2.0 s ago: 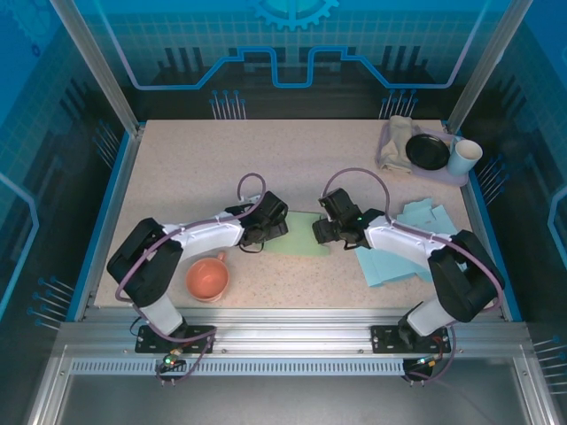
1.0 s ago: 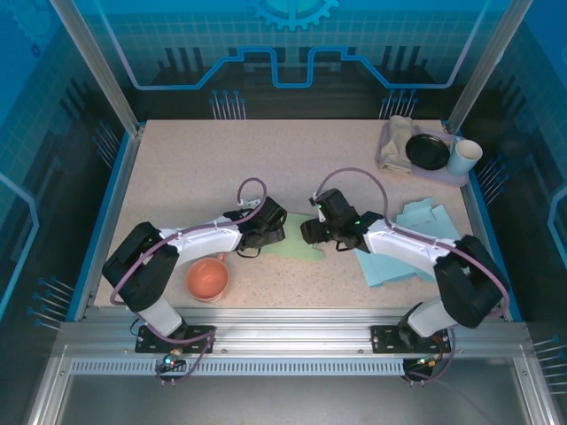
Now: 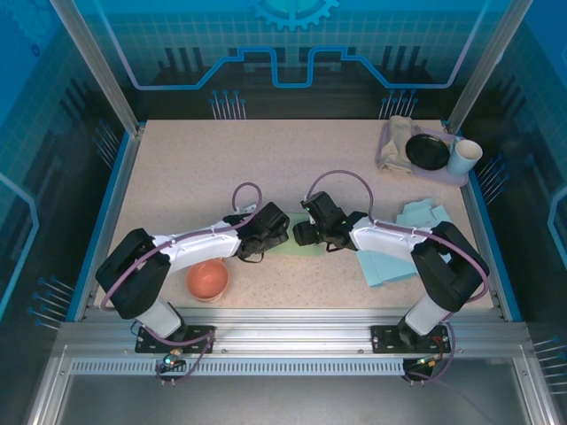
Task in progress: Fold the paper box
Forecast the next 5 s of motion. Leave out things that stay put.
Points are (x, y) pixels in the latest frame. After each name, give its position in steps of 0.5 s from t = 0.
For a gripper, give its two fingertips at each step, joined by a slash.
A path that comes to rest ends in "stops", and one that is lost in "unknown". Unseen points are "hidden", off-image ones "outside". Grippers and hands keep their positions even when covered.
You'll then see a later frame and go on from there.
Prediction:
robot's left gripper: (251, 245)/(277, 234) (242, 244)/(269, 232) (248, 242)/(275, 231) (254, 244)/(278, 232) (260, 245)/(281, 234) (262, 244)/(281, 234) stops
robot's right gripper: (300, 232)/(317, 227) (299, 232)/(317, 227) (300, 234)/(318, 229) (300, 234)/(317, 229) (300, 234)/(317, 229) (301, 234)/(318, 228) (308, 232)/(327, 228) (313, 246)/(330, 244) (305, 247)/(320, 246) stops

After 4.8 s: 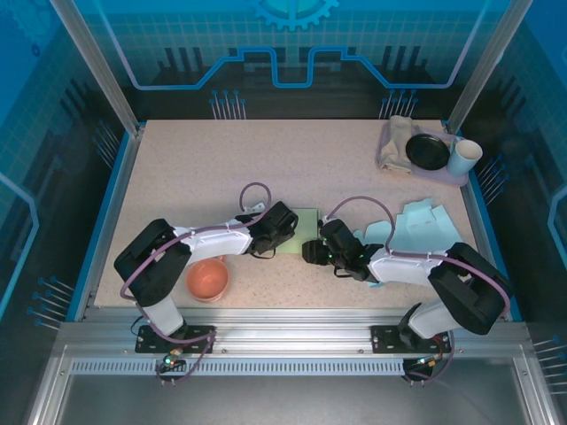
robot's left gripper: (265, 241)/(283, 230) (265, 241)/(283, 230) (265, 241)/(283, 230) (265, 240)/(283, 230) (267, 239)/(284, 229) (268, 236)/(286, 227) (265, 243)/(287, 234) (261, 207)/(286, 202) (274, 207)/(297, 206) (291, 211)/(309, 210) (292, 212)/(311, 211)
robot's right gripper: (306, 248)/(320, 247) (307, 248)/(320, 247) (307, 249)/(319, 247) (309, 249)/(322, 247) (314, 246)/(325, 244) (311, 235)/(322, 233) (321, 228)/(332, 228) (327, 225)/(327, 225) (324, 228)/(324, 228) stops

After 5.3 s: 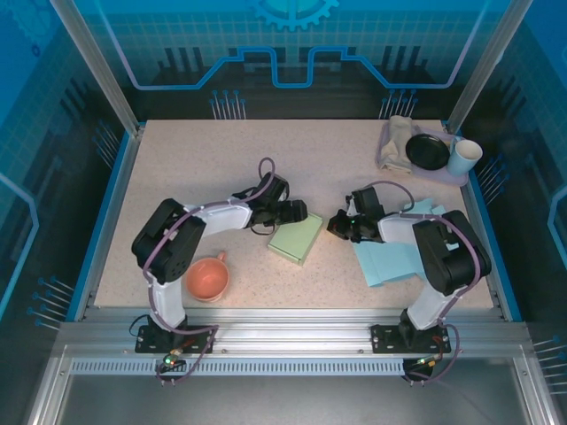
green paper box: (296, 236) (296, 235) (299, 232) (300, 231) (302, 230) (303, 230) (304, 230) (307, 225) (309, 222) (309, 220) (299, 211)
robot's left gripper: (281, 218)/(302, 214) (258, 237)/(280, 233) (273, 240)/(294, 236) (276, 240)/(297, 235) (275, 239)/(296, 232) (267, 229)/(289, 221) (270, 251)/(293, 245) (283, 247)/(303, 239) (285, 244)/(304, 235) (288, 237)/(304, 230) (272, 211)/(287, 203)
robot's right gripper: (329, 228)/(329, 228) (324, 253)/(324, 253) (306, 259)/(306, 259) (305, 258)/(305, 258) (306, 257)/(306, 257) (326, 252)/(335, 254) (341, 202)/(366, 198) (319, 205)/(337, 199) (314, 198)/(332, 192) (314, 203)/(330, 198) (309, 201)/(322, 201)

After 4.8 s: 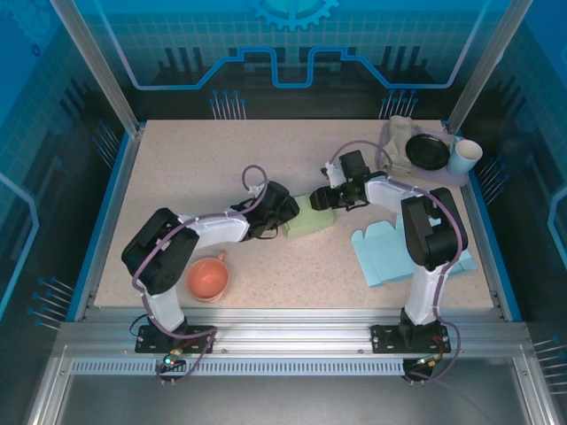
green paper box: (308, 215) (286, 204) (263, 192) (240, 181) stops
light blue paper box blank: (414, 243) (414, 243) (414, 243) (414, 243) (414, 243) (414, 243) (414, 243) (422, 245) (416, 238) (366, 231) (344, 239)
robot's left gripper: (278, 216)/(292, 208) (263, 192)/(277, 184) (233, 177)/(247, 169) (208, 176)/(222, 165) (218, 173)/(237, 163) (256, 222)/(279, 223) (224, 246)/(248, 246) (222, 248)/(246, 247) (205, 255)/(230, 254) (197, 253)/(223, 252) (196, 254)/(222, 251)
robot's right gripper: (312, 204)/(325, 202) (302, 192)/(314, 193) (271, 173)/(283, 174) (254, 181)/(267, 181) (304, 179)/(324, 177) (381, 201)/(401, 210) (400, 196)/(415, 205) (414, 203)/(419, 208) (410, 189)/(410, 189) (327, 188)/(327, 188) (284, 200)/(310, 197)

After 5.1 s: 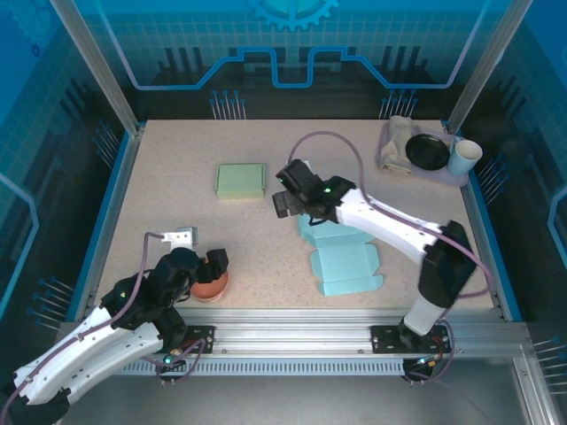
light blue paper box blank: (341, 242) (341, 242) (341, 242) (341, 242) (335, 246) (324, 223) (307, 230) stops
robot's left gripper: (196, 254)/(222, 251) (225, 252)/(251, 250) (283, 223)/(310, 224) (292, 215)/(307, 216) (299, 212)/(299, 212) (289, 182)/(289, 182) (274, 190)/(274, 190) (271, 189)/(271, 189) (271, 188)/(271, 188) (269, 188)/(270, 188) (259, 187)/(270, 192)
robot's right gripper: (284, 202)/(316, 193) (323, 172)/(356, 154) (338, 190)/(371, 179) (340, 188)/(373, 178) (335, 191)/(366, 180) (331, 177)/(349, 158) (324, 194)/(327, 168) (330, 196)/(330, 178) (331, 196)/(330, 183) (331, 195)/(331, 186) (331, 191)/(331, 191)

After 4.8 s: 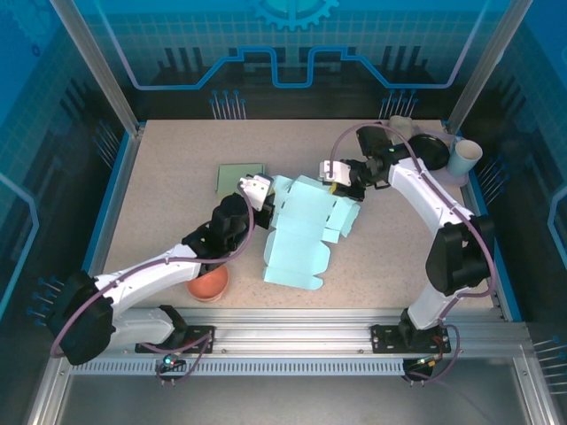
light blue paper box blank: (307, 228) (304, 225) (301, 237) (298, 242) (295, 240) (296, 241) (295, 241) (294, 241) (296, 242) (299, 243) (304, 245)
robot's left gripper: (269, 188)/(269, 188) (237, 192)/(250, 192) (268, 213)/(277, 213) (263, 201)/(279, 199) (274, 195)/(283, 194) (280, 198)/(288, 197) (259, 219)/(274, 220) (245, 216)/(264, 216) (261, 228)/(275, 227) (272, 231)/(286, 231) (237, 230)/(254, 228)
robot's right gripper: (332, 190)/(332, 190) (328, 191)/(328, 191) (326, 205)/(326, 205) (327, 206)/(327, 206) (325, 207)/(325, 207) (326, 209)/(326, 209) (324, 207)/(324, 207) (323, 208)/(323, 208) (324, 208)/(324, 208) (327, 207)/(327, 207) (330, 199)/(330, 199)

